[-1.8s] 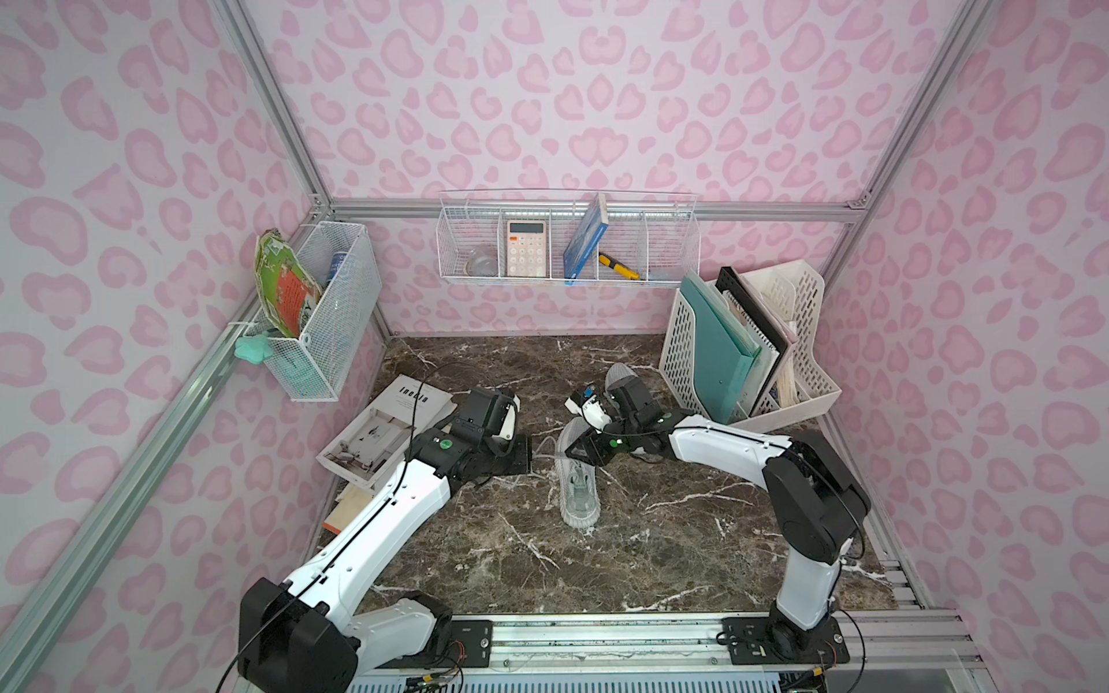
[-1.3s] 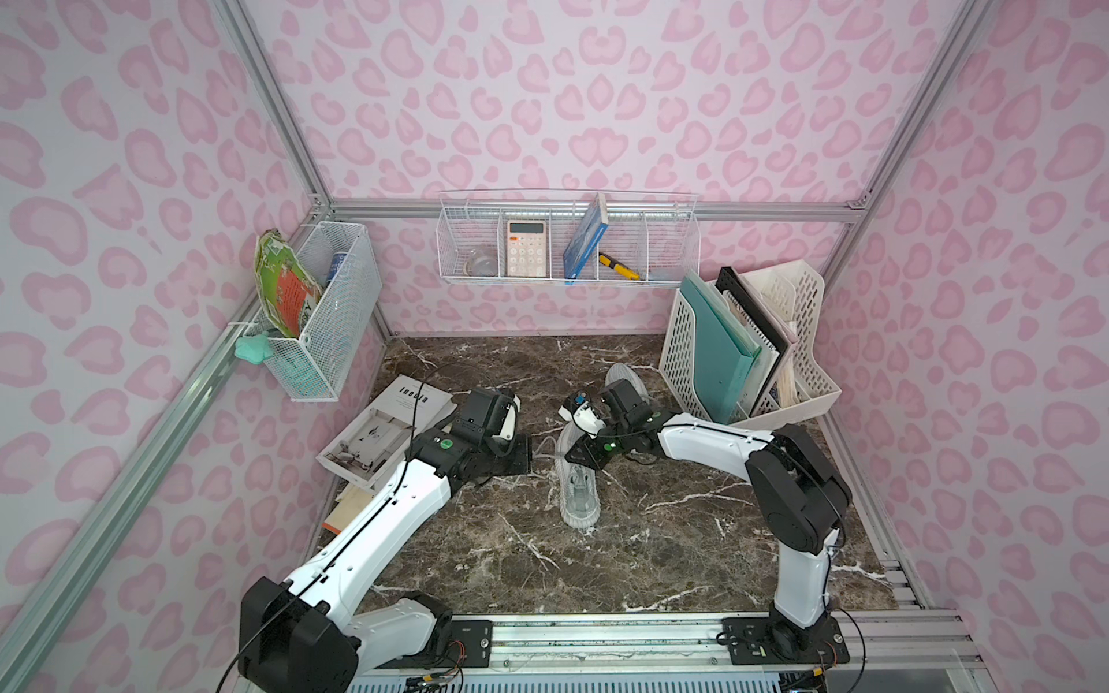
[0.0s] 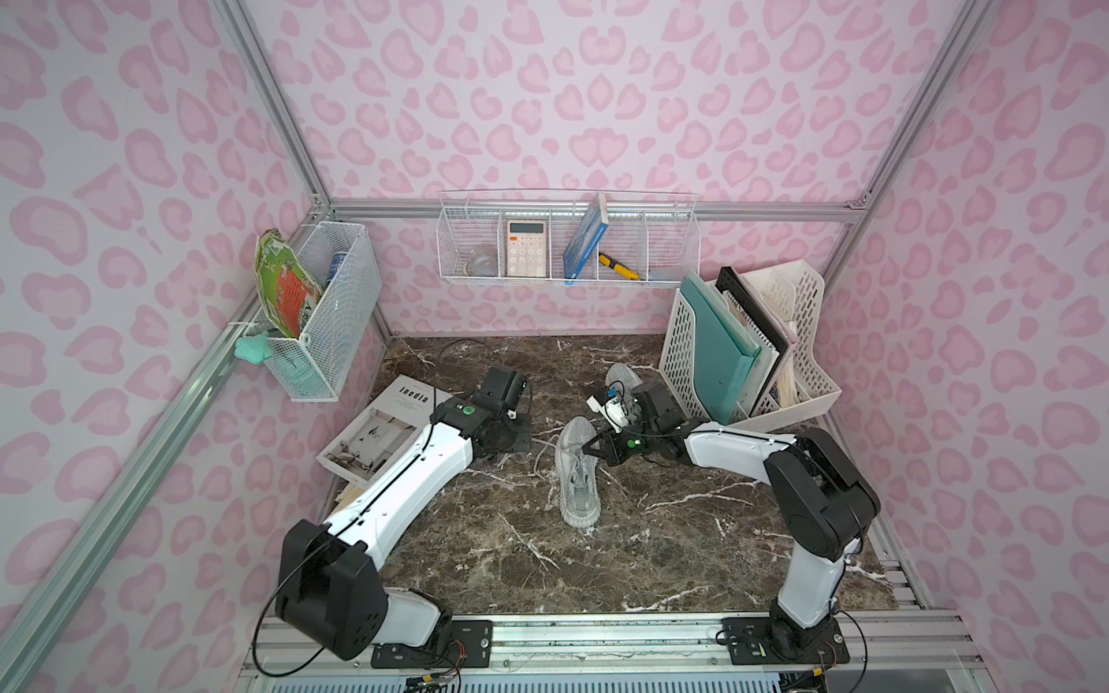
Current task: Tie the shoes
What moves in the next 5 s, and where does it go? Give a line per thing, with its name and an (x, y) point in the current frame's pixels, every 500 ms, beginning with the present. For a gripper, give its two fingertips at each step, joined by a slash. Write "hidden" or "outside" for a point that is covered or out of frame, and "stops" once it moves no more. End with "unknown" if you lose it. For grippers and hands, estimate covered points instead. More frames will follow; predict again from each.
robot's left gripper: (516, 433)/(517, 433) (533, 399)/(534, 400) (523, 406)/(543, 407) (540, 440)/(563, 437) (555, 442)/(576, 439) (559, 441)/(578, 439) (561, 440)/(576, 438) (567, 439)/(572, 438) (561, 450)/(562, 450) (573, 460)/(574, 460) (575, 452)/(576, 453)

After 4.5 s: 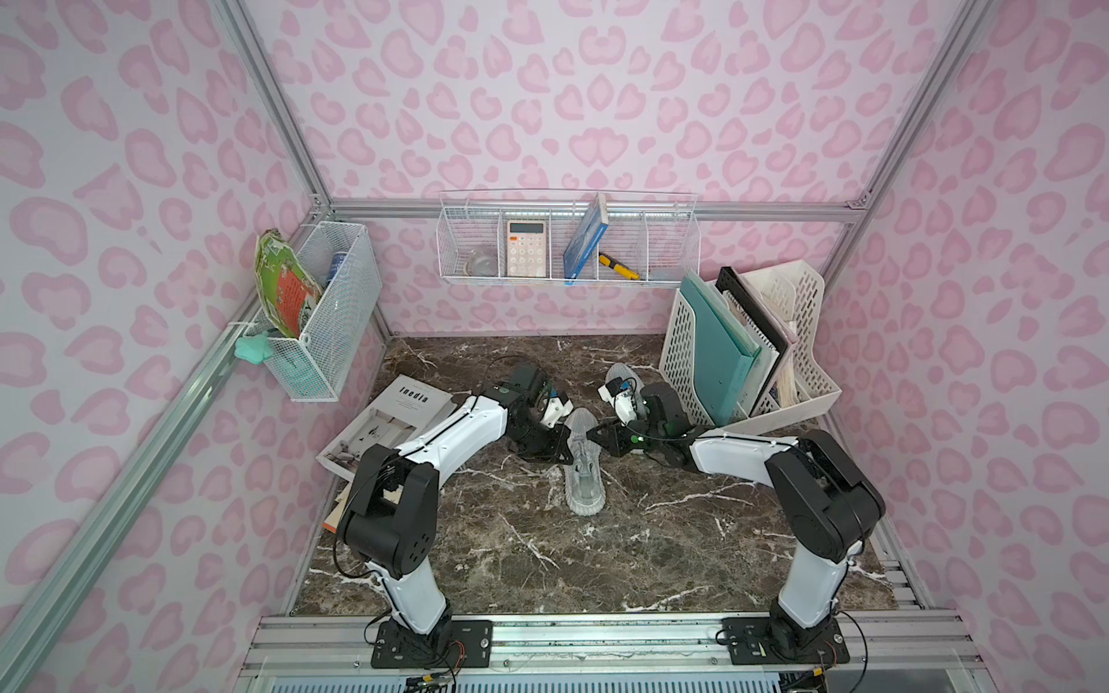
robot's right gripper: (587, 434)/(590, 433) (594, 444)/(595, 442) (580, 452)/(580, 451) (577, 453)/(578, 451) (573, 458)/(574, 454) (568, 458)/(570, 452) (568, 454)/(568, 453) (580, 446)/(580, 446) stops

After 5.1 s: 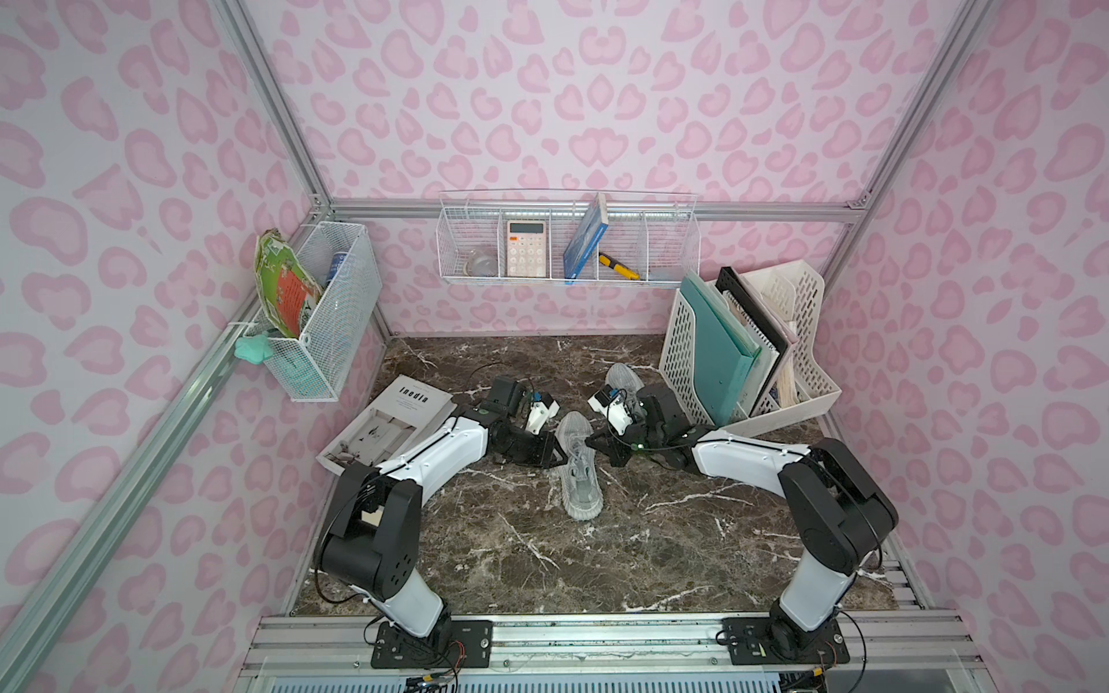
robot's right gripper: (586, 442)/(586, 442) (585, 440)/(585, 440) (590, 434)/(590, 434) (603, 427)/(603, 427) (621, 435)/(621, 435) (616, 439)/(629, 433) (601, 445)/(614, 439) (610, 453)/(628, 451) (598, 443)/(612, 444) (601, 436)/(606, 437) (626, 422)/(626, 422)

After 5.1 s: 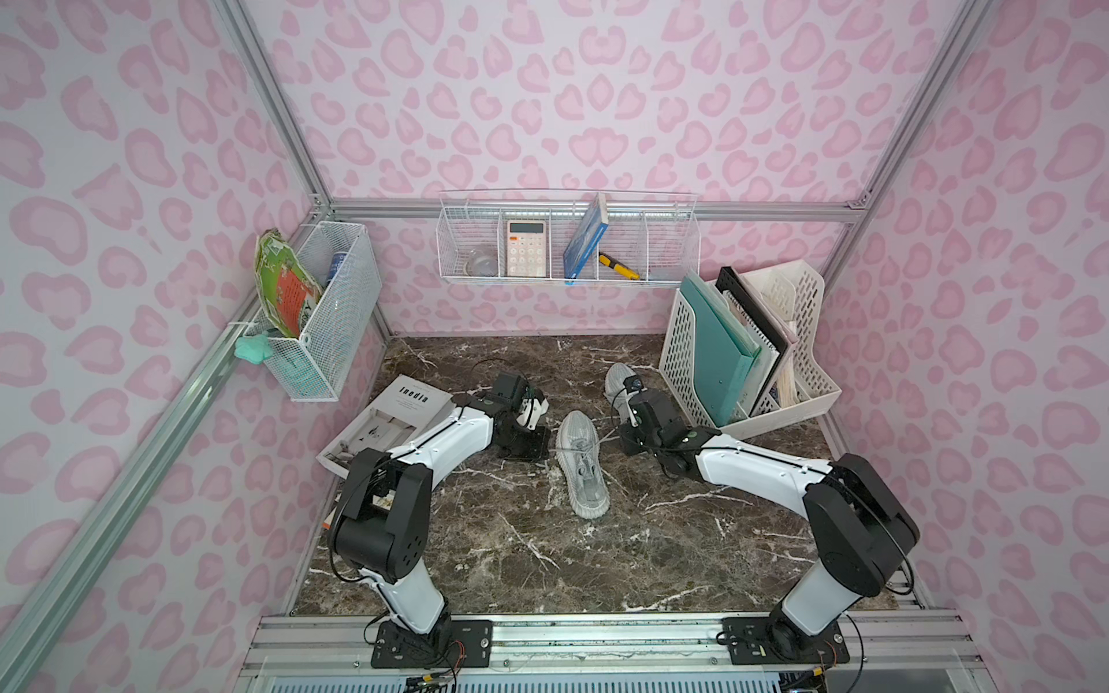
robot's left gripper: (548, 453)/(549, 453) (546, 453)/(547, 453) (544, 451)/(545, 451) (518, 460)/(518, 459) (513, 448)/(513, 448) (536, 429)/(537, 429) (536, 428)/(536, 427) (529, 435)/(530, 435) (529, 436)/(530, 436) (531, 456)/(532, 455) (554, 452)/(566, 452)
robot's right gripper: (629, 422)/(629, 422) (636, 423)/(637, 422) (646, 433)/(646, 433) (657, 464)/(657, 464) (642, 476)/(642, 476) (610, 474)/(625, 464) (597, 461)/(611, 449) (563, 453)/(571, 437) (553, 453)/(557, 444) (575, 442)/(575, 442) (579, 440)/(579, 439)

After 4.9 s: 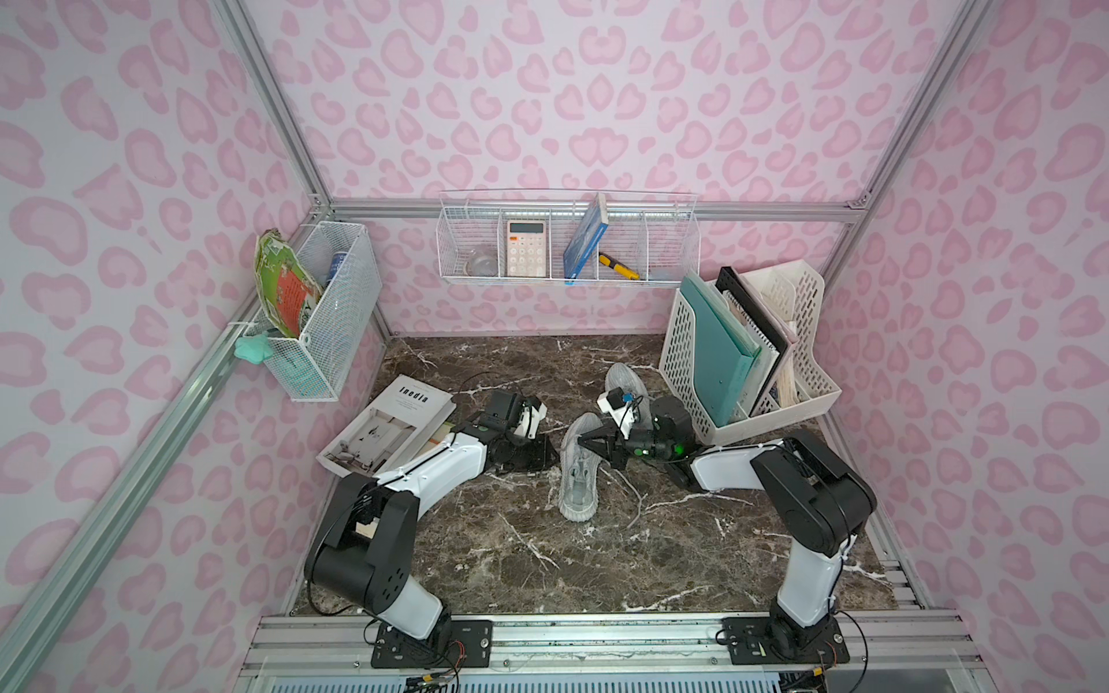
robot's left gripper: (553, 458)/(561, 457) (552, 439)/(577, 442) (555, 441)/(581, 451) (567, 440)/(583, 447) (576, 444)/(581, 446) stops
robot's right gripper: (579, 440)/(580, 439) (578, 439)/(579, 438) (576, 436)/(577, 435) (574, 436)/(575, 435) (574, 436)/(574, 436) (578, 439)/(581, 435) (609, 468)/(624, 462) (621, 498)/(636, 492) (632, 501)/(637, 500) (633, 437)/(633, 437) (589, 392)/(589, 392)

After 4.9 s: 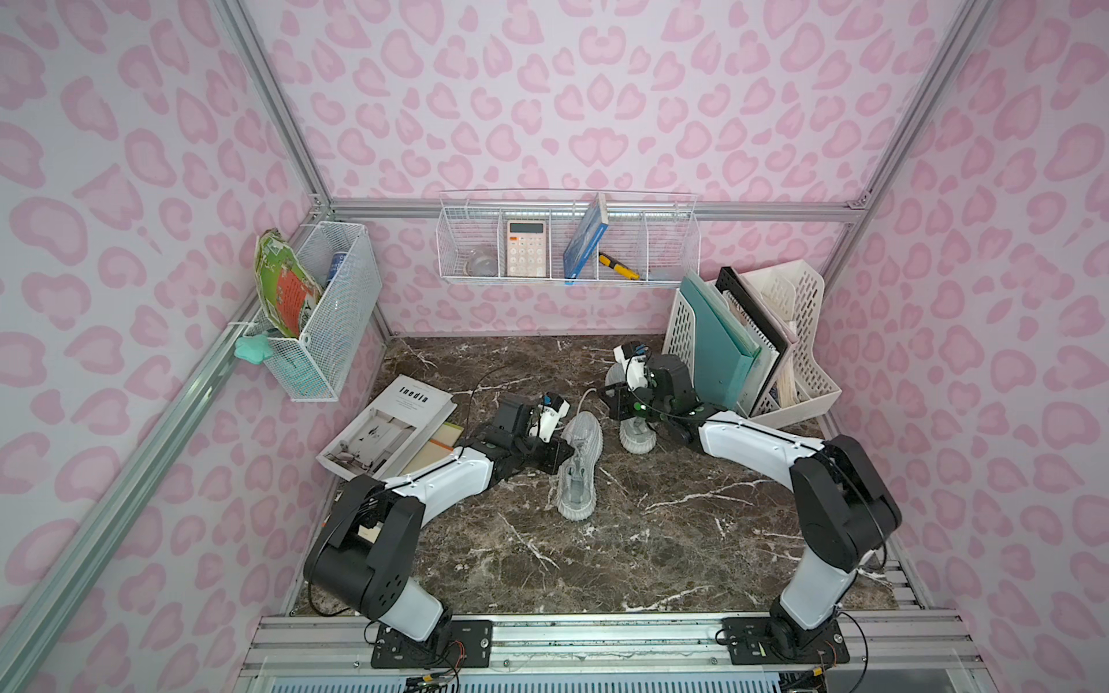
robot's left gripper: (573, 449)/(574, 449) (572, 449)/(573, 449) (573, 449)/(574, 449) (574, 448)/(575, 448) (575, 448)/(576, 448) (575, 448)/(576, 449) (576, 449)/(577, 450) (564, 450)/(575, 454) (519, 436)/(544, 432) (523, 436)/(544, 435) (531, 436)/(532, 436)
robot's right gripper: (597, 392)/(597, 392) (554, 406)/(554, 406) (555, 403)/(561, 402) (590, 438)/(598, 432) (570, 438)/(576, 430) (567, 433)/(570, 430) (561, 436)/(564, 433) (569, 431)/(569, 431) stops

